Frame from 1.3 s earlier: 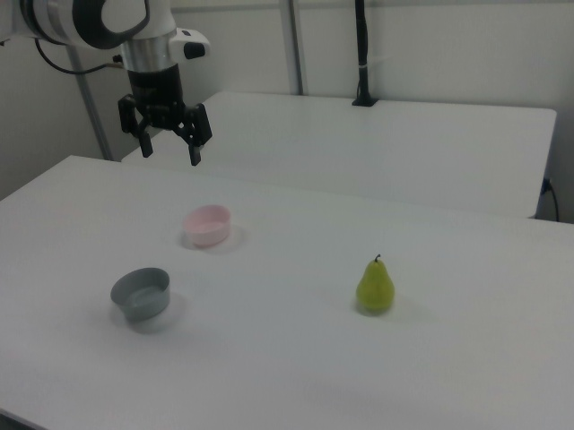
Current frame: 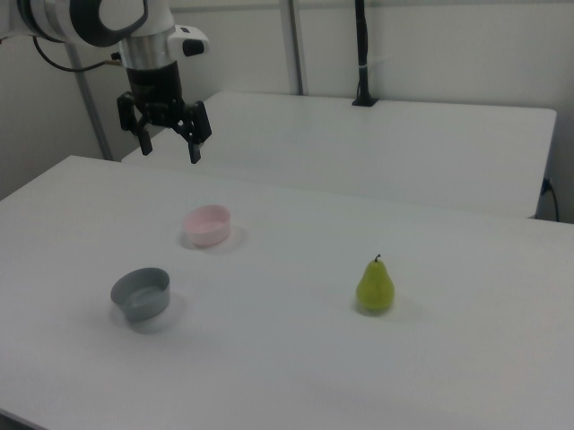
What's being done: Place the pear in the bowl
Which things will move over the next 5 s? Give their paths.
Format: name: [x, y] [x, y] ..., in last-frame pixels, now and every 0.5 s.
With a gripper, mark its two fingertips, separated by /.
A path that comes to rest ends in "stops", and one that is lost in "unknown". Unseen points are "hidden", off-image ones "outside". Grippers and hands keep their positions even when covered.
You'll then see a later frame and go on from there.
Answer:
green pear: [375, 288] [375, 288] [375, 288] [375, 288] [375, 288] [375, 288] [375, 288] [367, 277] [357, 263] [346, 249] [286, 208]
gripper: [195, 161]/[151, 154] [231, 157]/[181, 155] [299, 158]/[249, 161] [346, 185]/[299, 188] [377, 217]/[330, 221] [393, 257]/[348, 258] [396, 275]/[353, 274] [395, 283]/[357, 282] [391, 282]/[362, 282] [368, 256]/[339, 256] [302, 206]/[273, 206]

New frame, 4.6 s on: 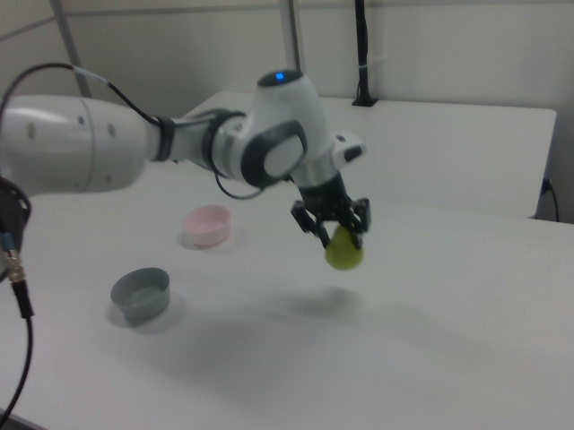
green pear: [343, 245] [271, 199] [223, 185] [210, 185] [204, 188] [202, 197] [205, 213] [207, 215] stops
gripper: [358, 246]/[329, 246] [286, 200]/[258, 199] [234, 184]/[208, 182] [212, 170]/[188, 167] [211, 186]/[189, 184] [209, 193]/[189, 191] [214, 212]/[194, 211] [220, 209]/[191, 208] [222, 180]/[191, 179] [206, 162]/[174, 162] [185, 163]/[149, 157]

